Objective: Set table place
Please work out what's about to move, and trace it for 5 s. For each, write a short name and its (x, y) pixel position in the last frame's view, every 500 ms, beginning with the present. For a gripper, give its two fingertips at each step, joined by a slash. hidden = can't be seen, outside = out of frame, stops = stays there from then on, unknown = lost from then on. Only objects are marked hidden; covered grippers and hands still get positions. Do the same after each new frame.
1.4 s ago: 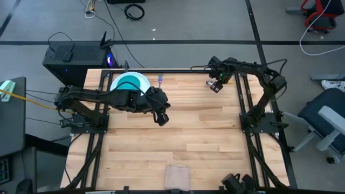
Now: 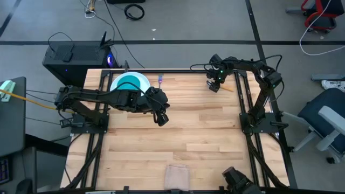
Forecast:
metal spoon with orange handle: (220, 86) (220, 87) (220, 87) (220, 88) (220, 88) (220, 86) (214, 88) (207, 92) (204, 93) (197, 93) (197, 93)
robot's left gripper: (169, 105)/(169, 105) (168, 105)/(169, 106) (168, 105)/(169, 106) (168, 105)/(168, 106) (168, 105)/(168, 106) (168, 105)/(169, 106) (169, 103)/(169, 104) (180, 100)/(180, 100) (183, 97)/(185, 100) (186, 92)/(188, 97) (189, 91)/(190, 96)
robot's right gripper: (213, 89)/(216, 85) (214, 88)/(217, 84) (215, 88)/(217, 85) (216, 87)/(216, 87) (215, 85)/(215, 85) (215, 86)/(216, 85) (212, 81)/(212, 80) (203, 90)/(203, 90) (201, 94)/(201, 94) stops

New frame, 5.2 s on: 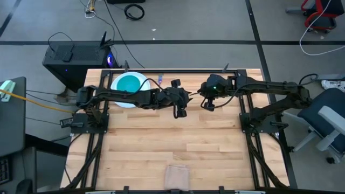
metal spoon with orange handle: (197, 93) (197, 93) (197, 93) (197, 93) (197, 93) (197, 93) (197, 94) (191, 86) (172, 81) (153, 81) (143, 79)
robot's left gripper: (191, 92)/(192, 97) (194, 92)/(195, 97) (192, 92)/(192, 96) (195, 91)/(196, 95) (195, 91)/(195, 95) (195, 93)/(195, 93) (195, 92)/(195, 93) (184, 83)/(185, 83) (158, 79)/(158, 79) (138, 79)/(138, 79) (129, 81)/(129, 81)
robot's right gripper: (201, 94)/(201, 94) (201, 94)/(201, 94) (201, 94)/(201, 94) (201, 94)/(201, 94) (201, 94)/(201, 94) (201, 94)/(201, 94) (201, 95)/(201, 94) (203, 92)/(204, 88) stops

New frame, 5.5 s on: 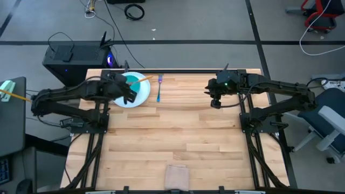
metal spoon with orange handle: (139, 81) (139, 79) (137, 82) (137, 83) (136, 81) (133, 82) stops
robot's left gripper: (128, 85)/(128, 85) (131, 81)/(132, 81) (128, 86)/(129, 86) (128, 86)/(129, 86) (127, 88)/(128, 88) (128, 86)/(129, 86) (139, 84)/(139, 84) (140, 95)/(140, 95) (140, 101)/(140, 101) (133, 103)/(133, 103) (132, 105)/(132, 106)
robot's right gripper: (205, 93)/(205, 89) (205, 93)/(205, 89) (200, 89)/(201, 85) (199, 88)/(199, 84) (199, 88)/(199, 84) (199, 88)/(199, 84) (207, 91)/(207, 91) (221, 110)/(221, 110) (221, 118)/(221, 117) (224, 118)/(224, 118) (223, 120)/(223, 120)

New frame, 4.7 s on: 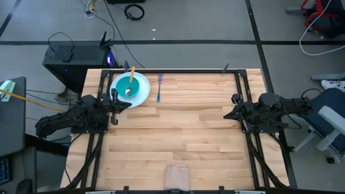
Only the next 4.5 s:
robot's right gripper: (223, 118)/(223, 118) (222, 122)/(222, 122) (219, 124)/(219, 124) stops

